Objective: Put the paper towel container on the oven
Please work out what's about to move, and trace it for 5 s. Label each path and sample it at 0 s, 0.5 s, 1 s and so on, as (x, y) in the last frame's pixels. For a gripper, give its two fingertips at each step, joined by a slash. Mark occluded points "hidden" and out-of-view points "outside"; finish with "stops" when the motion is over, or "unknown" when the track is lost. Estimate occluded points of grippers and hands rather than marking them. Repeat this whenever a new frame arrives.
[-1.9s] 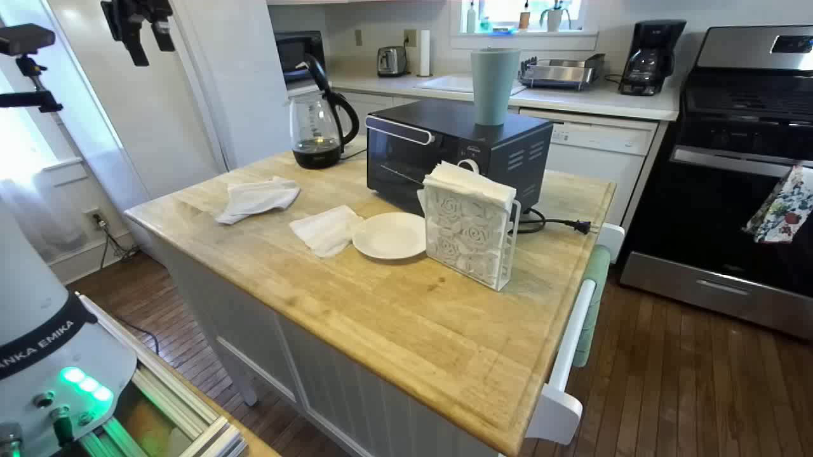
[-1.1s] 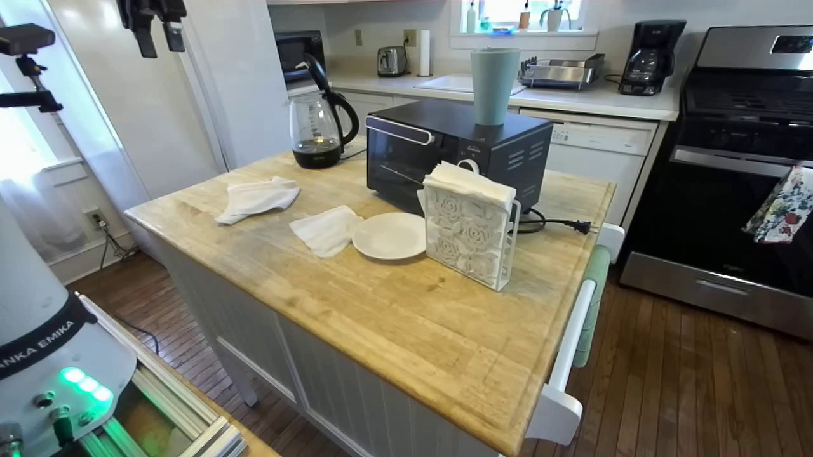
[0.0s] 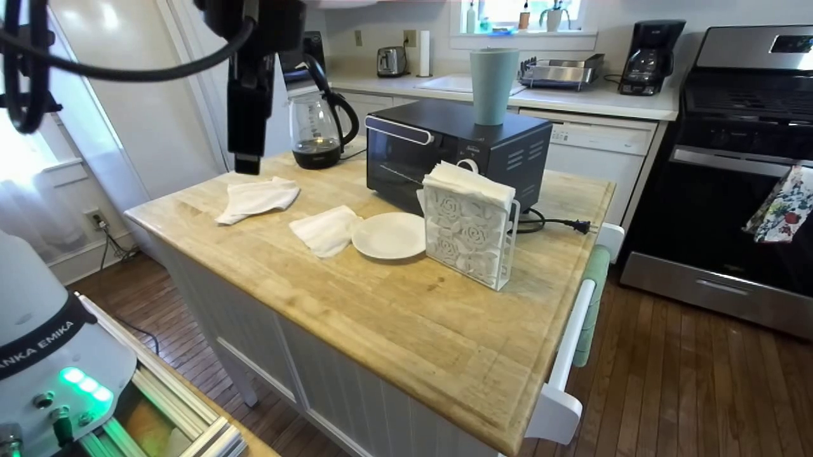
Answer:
gripper: (248, 169)/(254, 117) (276, 186)/(287, 133) (317, 148)/(331, 97) (402, 168)/(422, 124) (463, 212)/(487, 167) (478, 214)/(502, 168) (477, 203)/(501, 162) (479, 212)/(505, 181) (476, 237)/(502, 208) (471, 252)/(498, 226) (467, 260)/(495, 238)

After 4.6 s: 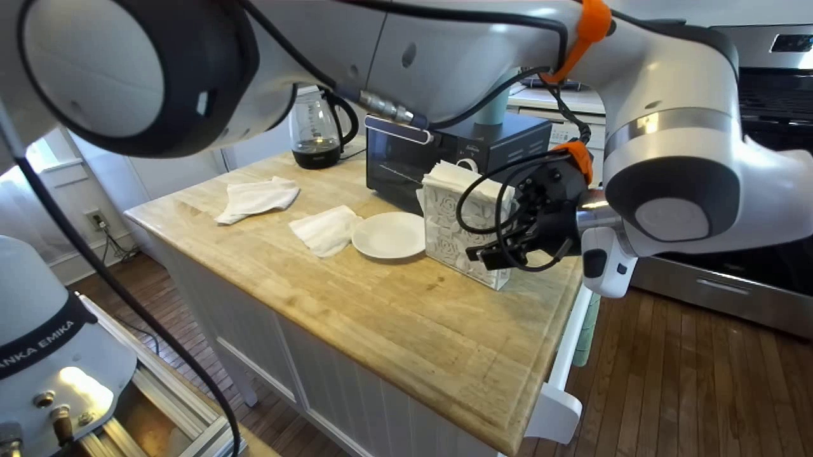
white floral napkin holder: (467, 226) (466, 226) (465, 226) (467, 224) (469, 221) (466, 198) (459, 152) (432, 106) (382, 63) (330, 24) (305, 8)
gripper: (470, 254)/(496, 229) (467, 261)/(494, 240) (468, 261)/(486, 249) (471, 259)/(483, 250) (470, 253)/(482, 244) (483, 240)/(497, 231) (493, 204)/(508, 196) (454, 153)/(466, 147) (401, 102)/(413, 98) (356, 64)/(367, 60) (308, 10)/(320, 7)

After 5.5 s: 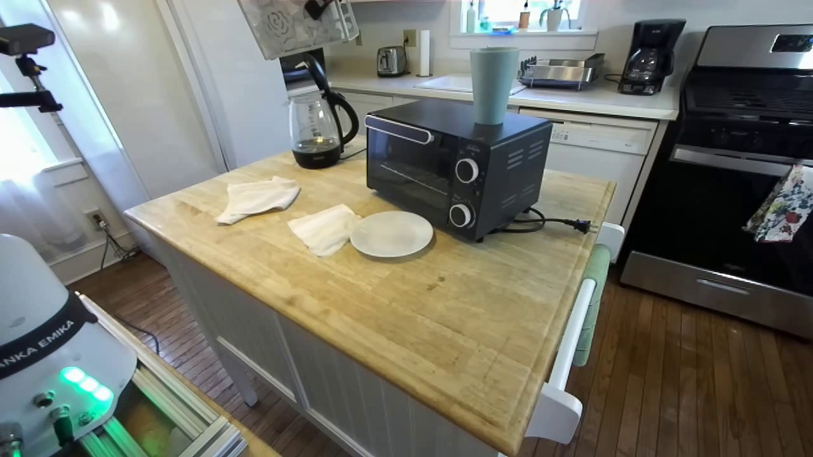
white floral napkin holder: (293, 3) (307, 4) (335, 10) (380, 8) (407, 10) (411, 5) (414, 13) (405, 39) (402, 51) (406, 54) (409, 57)
gripper: (310, 14)/(322, 11) (325, 11)/(334, 9) (355, 28)/(362, 27) (398, 25)/(410, 23) (420, 32)/(433, 31) (418, 21)/(431, 20) (422, 33)/(437, 32) (407, 68)/(422, 66) (406, 79)/(422, 76) stops

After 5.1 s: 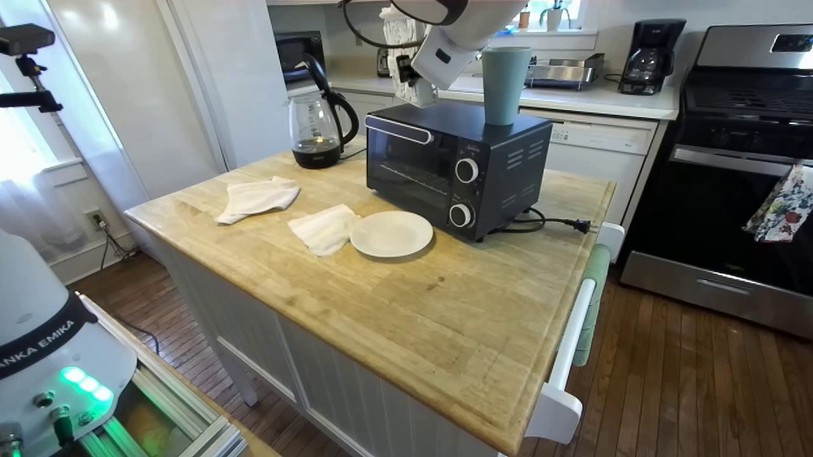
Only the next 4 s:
gripper: (409, 83)/(426, 80) (409, 88)/(426, 86) (409, 96)/(430, 94) (403, 89)/(443, 85) (402, 80)/(444, 78) (396, 83)/(440, 84) (390, 99)/(439, 101) (357, 85)/(420, 85) (268, 43)/(346, 50)

